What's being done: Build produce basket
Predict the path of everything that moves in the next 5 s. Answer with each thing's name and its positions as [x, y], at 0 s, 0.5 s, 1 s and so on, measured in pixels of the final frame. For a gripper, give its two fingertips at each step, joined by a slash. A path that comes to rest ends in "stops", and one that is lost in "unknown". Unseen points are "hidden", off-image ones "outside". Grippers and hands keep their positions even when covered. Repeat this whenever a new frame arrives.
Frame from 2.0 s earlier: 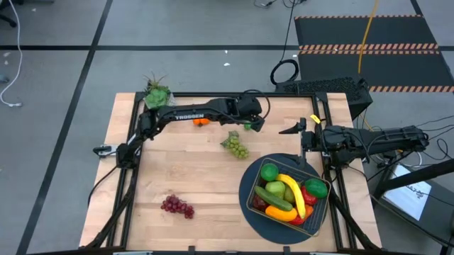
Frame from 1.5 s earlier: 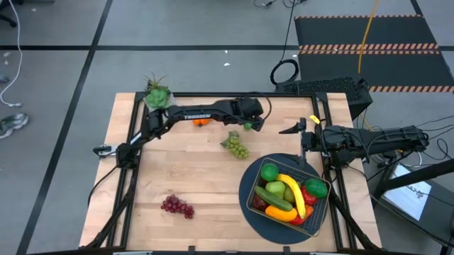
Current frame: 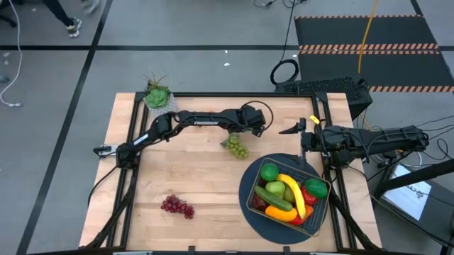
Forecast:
green lime: hidden hidden hidden hidden [263, 126] [268, 140] [268, 147] [268, 155] [269, 160] [269, 168] [272, 185]
robot's left gripper: [240, 118]/[255, 125] [242, 120]/[253, 125] [246, 120]/[253, 124] [254, 117]/[260, 123] [261, 122]/[265, 132] [266, 136]/[265, 147] [269, 149]/[264, 157] [270, 152]/[263, 157] [270, 156]/[265, 165] [268, 162]/[267, 174] [270, 180]/[269, 192]
robot's right gripper: [279, 154]/[279, 134] [279, 154]/[279, 134] [279, 154]/[279, 134] [280, 162]/[279, 146] [280, 177]/[276, 161] [279, 175]/[276, 159] [279, 175]/[276, 159] [279, 175]/[276, 159] [279, 173]/[276, 157] [279, 170]/[276, 153] [279, 167]/[277, 149]

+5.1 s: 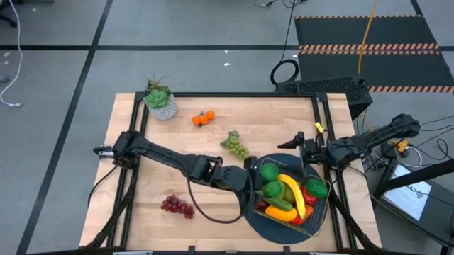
green lime: [273, 189] [279, 190] [284, 191] [288, 184] [289, 195] [289, 200] stops
robot's left gripper: [272, 184]/[271, 196] [282, 192]/[281, 204] [286, 187]/[285, 199] [286, 180]/[285, 201] [249, 169]/[250, 185] [233, 144]/[236, 155] [226, 126]/[229, 137] [212, 114]/[216, 122] [195, 110]/[200, 117] [197, 102]/[205, 106] [193, 111]/[202, 115]
robot's right gripper: [279, 166]/[278, 148] [285, 155]/[286, 134] [286, 149]/[289, 129] [286, 150]/[289, 130] [286, 165]/[286, 145] [279, 179]/[278, 158] [284, 176]/[282, 155] [284, 176]/[282, 154] [284, 176]/[282, 154] [279, 172]/[279, 150] [278, 172]/[279, 150]

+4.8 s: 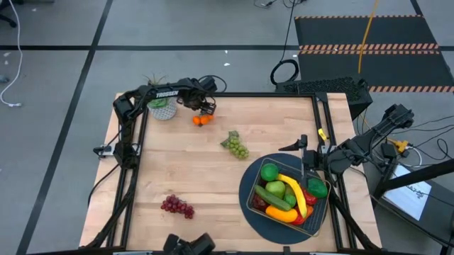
orange tangerine cluster: [203, 118] [203, 124] [203, 127] [204, 130] hidden hidden [212, 139] [214, 141] [231, 144] [241, 154] [248, 160]
robot's left gripper: [194, 107]/[202, 110] [195, 114]/[203, 118] [202, 121]/[202, 121] [209, 120]/[209, 120] [214, 126]/[215, 128] [208, 134]/[211, 143] [212, 133]/[215, 140] [215, 137]/[215, 137] [233, 145]/[233, 145] [237, 161]/[237, 162] [240, 162]/[240, 162]

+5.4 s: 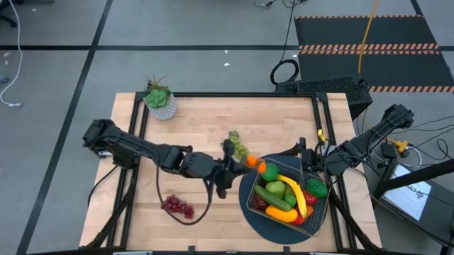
orange tangerine cluster: [254, 164] [267, 184] [275, 194] [280, 190] [280, 187] [277, 187] stops
robot's left gripper: [250, 170]/[250, 170] [265, 185]/[265, 186] [272, 193]/[272, 194] [280, 192]/[280, 192] [283, 187]/[283, 187] [280, 183]/[279, 196] [254, 162]/[255, 172] [242, 137]/[243, 143] [231, 124]/[233, 130] [223, 125]/[227, 133] [219, 124]/[224, 129]
robot's right gripper: [278, 172]/[278, 155] [279, 166]/[279, 161] [284, 159]/[284, 159] [286, 157]/[286, 157] [287, 154]/[287, 154] [287, 154]/[287, 154] [287, 160]/[287, 160] [287, 160]/[287, 160] [292, 132]/[292, 132] [290, 127]/[290, 127] [284, 126]/[284, 126]

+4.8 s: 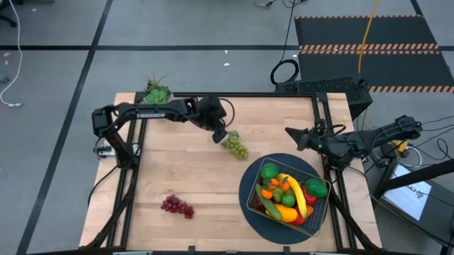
green grape bunch: [236, 146] [236, 146] [236, 146] [236, 146] [236, 146] [236, 146] [234, 141] [232, 134] [231, 126] [232, 121] [234, 118]
robot's left gripper: [223, 126]/[227, 134] [218, 128]/[222, 134] [217, 132]/[222, 138] [220, 139]/[225, 144] [239, 127]/[240, 135] [239, 132]/[240, 140] [236, 137]/[236, 142] [235, 136]/[235, 136] [238, 120]/[238, 120] [240, 100]/[240, 100] [242, 88]/[242, 88]
robot's right gripper: [286, 129]/[286, 129] [279, 125]/[279, 125] [279, 121]/[279, 121] [280, 123]/[280, 123] [279, 128]/[279, 128] [282, 127]/[282, 127] [285, 126]/[285, 126] [287, 127]/[287, 127] [287, 128]/[287, 128] [289, 121]/[289, 121] [283, 128]/[283, 128]

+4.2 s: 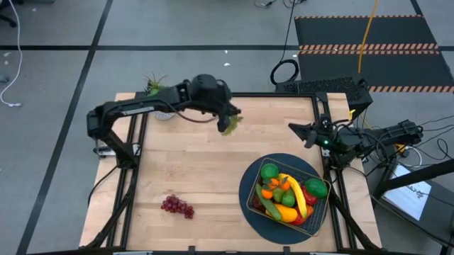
green grape bunch: [230, 123] [233, 120] [236, 117] [238, 113] [228, 108] [234, 106] [235, 124] [255, 142] [286, 163] [294, 179] [294, 198]
robot's left gripper: [240, 113]/[240, 113] [239, 96]/[239, 96] [242, 84]/[242, 84] [242, 84]/[242, 84] [243, 91]/[243, 91] [240, 94]/[240, 94] [247, 97]/[247, 97] [266, 130]/[266, 130] [299, 150]/[299, 150] [305, 168]/[306, 168] [300, 177]/[301, 179]
robot's right gripper: [288, 125]/[288, 125] [288, 122]/[288, 122] [282, 131]/[282, 131] [288, 139]/[288, 139] [292, 148]/[292, 148] [292, 153]/[292, 153] [295, 153]/[295, 153] [298, 152]/[298, 152] [307, 134]/[307, 134] [310, 129]/[310, 129] [310, 128]/[310, 128]

